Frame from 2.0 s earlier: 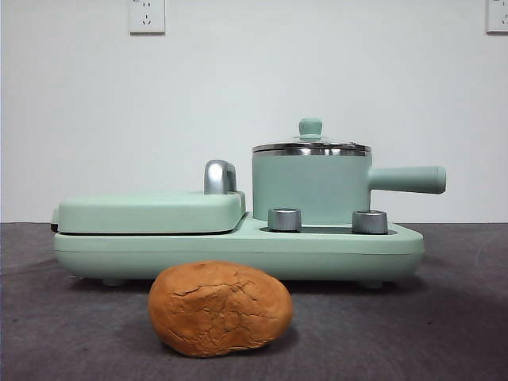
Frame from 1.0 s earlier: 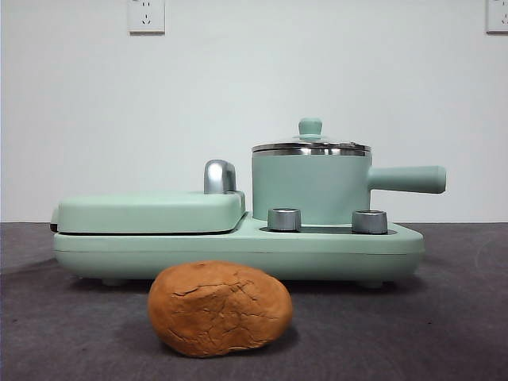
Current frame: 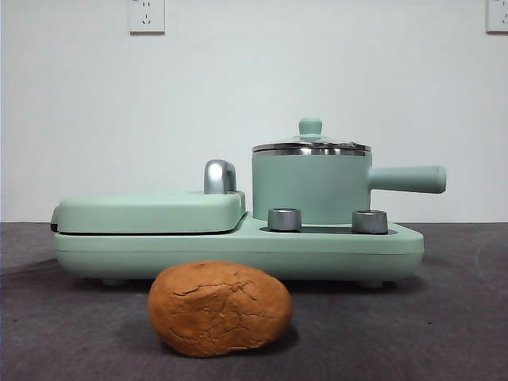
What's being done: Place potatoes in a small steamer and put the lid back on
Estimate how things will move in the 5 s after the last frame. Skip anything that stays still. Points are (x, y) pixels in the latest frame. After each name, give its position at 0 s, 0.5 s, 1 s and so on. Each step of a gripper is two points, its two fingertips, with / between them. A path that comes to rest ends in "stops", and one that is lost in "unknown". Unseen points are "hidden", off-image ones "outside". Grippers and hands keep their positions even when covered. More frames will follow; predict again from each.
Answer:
glass lid with green knob: (311, 140) (311, 140) (311, 140) (311, 140) (311, 140) (311, 140) (311, 140) (312, 139) (310, 137) (288, 67) (174, 64)
left gripper: outside outside outside (150, 45)/(176, 30) (235, 83)/(263, 71) (282, 112)/(312, 103) (301, 129)/(329, 124) (319, 132)/(326, 127) (317, 130)/(325, 125) (296, 49)/(304, 44) (184, 37)/(197, 33)
right gripper: outside (491, 9)/(484, 0) (491, 10)/(484, 0) (491, 10)/(484, 0) (491, 9)/(484, 0) (488, 8)/(482, 0) (484, 6)/(479, 0) (482, 5)/(477, 0) stops

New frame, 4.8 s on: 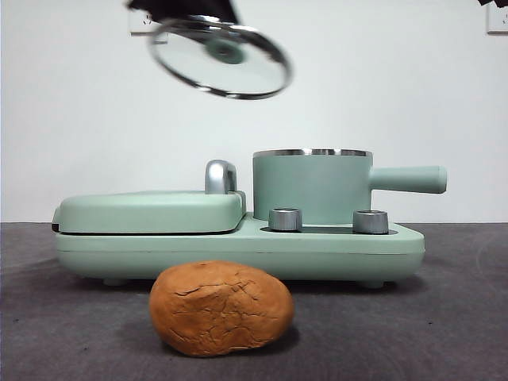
brown potato: (220, 308) (220, 308) (220, 308) (220, 308) (220, 308) (220, 308) (231, 264) (304, 131) (326, 92) (314, 138) hidden
glass lid with green knob: (221, 57) (95, 75) (20, 76) (8, 73) (11, 66) (14, 60) stops
left gripper: (229, 28)/(240, 24) (108, 53)/(123, 50) (21, 46)/(33, 41) (5, 41)/(17, 36) (8, 35)/(20, 31) (11, 29)/(23, 25) stops
right gripper: (482, 5)/(477, 0) (479, 9)/(467, 3) (424, 41)/(412, 21) (346, 130)/(335, 115) (276, 224)/(266, 213) (229, 303)/(226, 286) (228, 274)/(232, 258) (295, 131)/(320, 124) (314, 89)/(347, 85) (303, 137)/(331, 134) (301, 168)/(330, 165)

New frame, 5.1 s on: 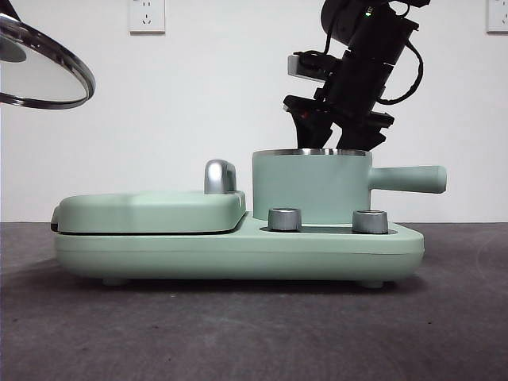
glass lid with green knob: (14, 60) (14, 61) (19, 60) (79, 56) (200, 90) (288, 120) (308, 136) (312, 139) stops
left gripper: (11, 28)/(23, 24) (10, 28)/(21, 24) (15, 25)/(27, 21) (86, 24)/(99, 20) (208, 68)/(219, 62) (295, 107)/(304, 102) (315, 129)/(323, 124) (319, 132)/(327, 127) (309, 135)/(326, 131) (222, 120)/(259, 110) (40, 116)/(92, 101)
right gripper: (301, 172)/(330, 169) (318, 64)/(357, 73) (408, 55)/(455, 66) outside outside outside outside outside outside outside outside

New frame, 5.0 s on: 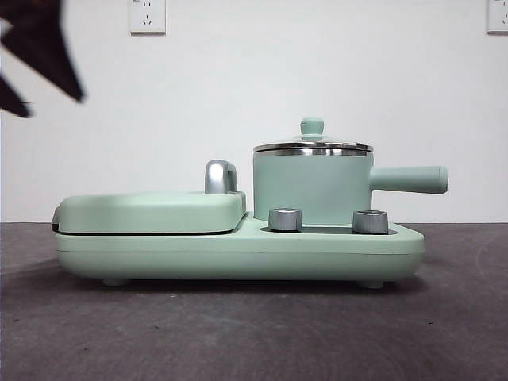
left gripper: (30, 116)/(83, 101) (0, 71)/(16, 54) outside outside outside outside outside outside outside outside outside

